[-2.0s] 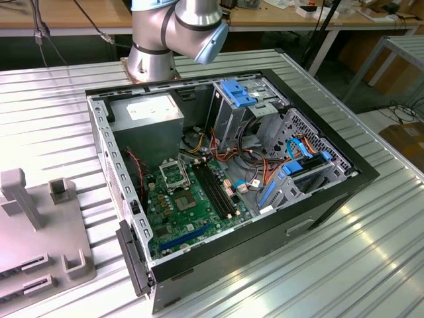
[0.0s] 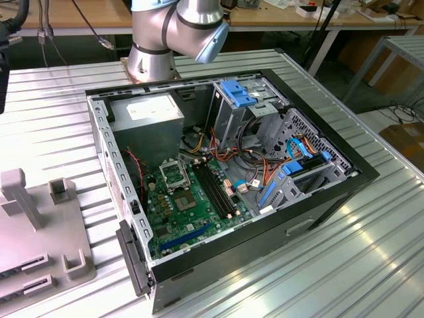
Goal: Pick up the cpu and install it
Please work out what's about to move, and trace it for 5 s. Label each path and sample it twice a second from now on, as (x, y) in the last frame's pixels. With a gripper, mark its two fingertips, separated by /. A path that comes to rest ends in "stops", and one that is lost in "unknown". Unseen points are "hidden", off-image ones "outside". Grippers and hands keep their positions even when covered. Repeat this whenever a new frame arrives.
square silver CPU chip: hidden hidden hidden hidden hidden (0, 139) (4, 139) (12, 138) (19, 137) (26, 136) (33, 135)
gripper: outside outside outside (3, 139)/outside (10, 139)/outside (16, 138)/outside (23, 137)/outside (29, 136)/outside (35, 135)/outside (44, 134)/(6, 141) (52, 133)/(15, 140)

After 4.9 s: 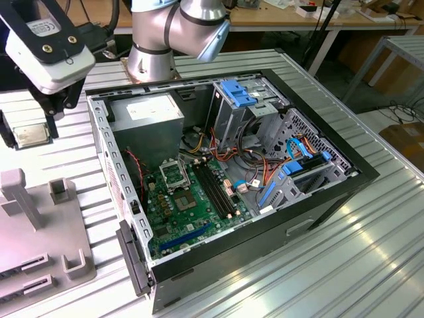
square silver CPU chip: (32, 135) (37, 135) (42, 135) (46, 136) (55, 135) (64, 134) (70, 134) (76, 133) (82, 132) (89, 131) (96, 130)
gripper: (50, 133)/(13, 140) (57, 132)/(21, 139) (60, 133)/(24, 140) (62, 135)/(26, 142) (70, 134)/(35, 141) (80, 132)/(47, 139) (85, 132)/(52, 138) (91, 131)/(58, 137) (96, 130)/(65, 137) (102, 130)/(71, 136) (110, 129)/(79, 135)

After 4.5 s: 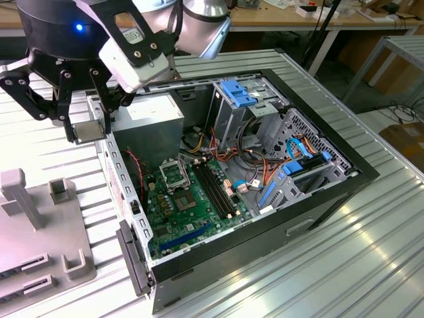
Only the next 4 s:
square silver CPU chip: (89, 131) (96, 130) (102, 129) (107, 129) (112, 128) (118, 127) (123, 127) (128, 126) (133, 125)
gripper: (102, 130)/(71, 136) (110, 129)/(79, 135) (117, 128)/(87, 133) (121, 127)/(92, 133) (126, 127)/(97, 132) (131, 126)/(103, 132) (135, 126)/(107, 131) (140, 125)/(112, 131) (145, 125)/(118, 130)

